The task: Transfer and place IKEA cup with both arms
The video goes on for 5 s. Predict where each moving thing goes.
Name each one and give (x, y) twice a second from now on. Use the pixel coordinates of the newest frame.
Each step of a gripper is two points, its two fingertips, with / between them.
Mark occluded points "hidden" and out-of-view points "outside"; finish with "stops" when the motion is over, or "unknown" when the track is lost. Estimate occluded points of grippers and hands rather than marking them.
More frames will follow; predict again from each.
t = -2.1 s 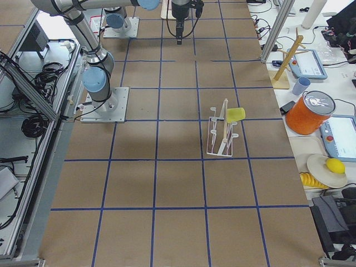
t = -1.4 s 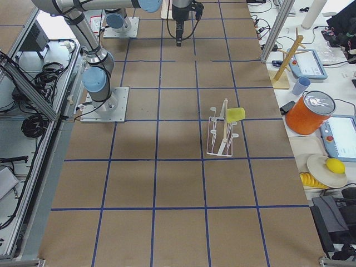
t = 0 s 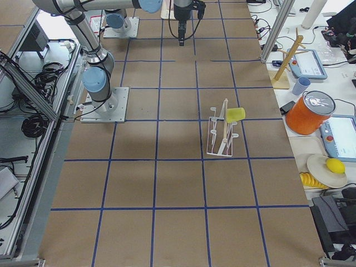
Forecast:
robot's right gripper: (183, 34)/(182, 46) (185, 37)/(183, 49) (191, 39)/(188, 51) (210, 40)/(207, 53) (231, 54)/(229, 68) (240, 74)/(240, 90) (246, 88)/(246, 103) (245, 98)/(246, 113) (244, 102)/(245, 117) (243, 105)/(243, 120) (243, 105)/(243, 120)

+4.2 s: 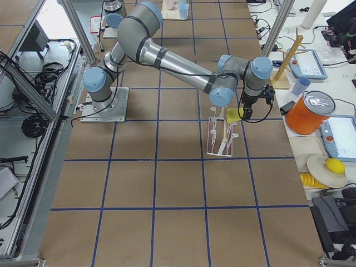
yellow cup: (236, 115) (236, 115) (236, 115) (236, 115) (236, 115) (235, 114) (236, 113) (242, 108) (251, 86) (255, 52) hidden
robot's right gripper: (244, 104)/(244, 119) (243, 105)/(243, 120) (243, 106)/(243, 121) (242, 107)/(243, 121) (240, 108)/(241, 121) (241, 109)/(241, 120) (241, 110)/(241, 120) (248, 106)/(249, 116) (261, 85)/(264, 95) (260, 34)/(264, 44) outside/(246, 8)

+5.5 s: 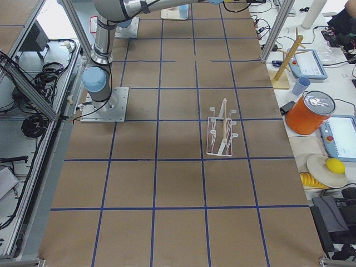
robot's right gripper: outside outside/(230, 4) outside/(214, 0) outside outside outside outside outside stops

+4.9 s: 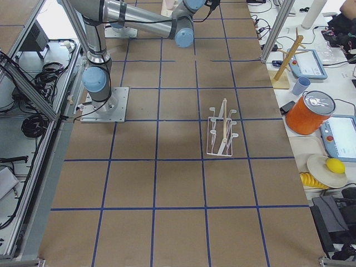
robot's right gripper: outside outside outside outside outside outside outside outside (235, 3)/(228, 21) (221, 27)/(213, 41) (203, 40)/(197, 51)

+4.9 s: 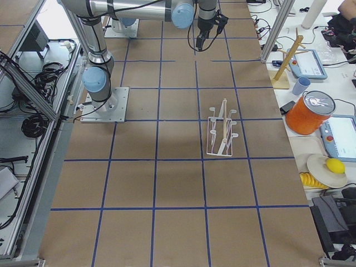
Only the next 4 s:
robot's left gripper: outside outside (170, 3)/(170, 3) (170, 5)/(170, 6) (171, 3)/(170, 6) outside outside outside outside
robot's right gripper: (205, 39)/(199, 51) (187, 38)/(184, 49) (181, 35)/(179, 46) (182, 35)/(180, 46) (184, 34)/(182, 45) stops

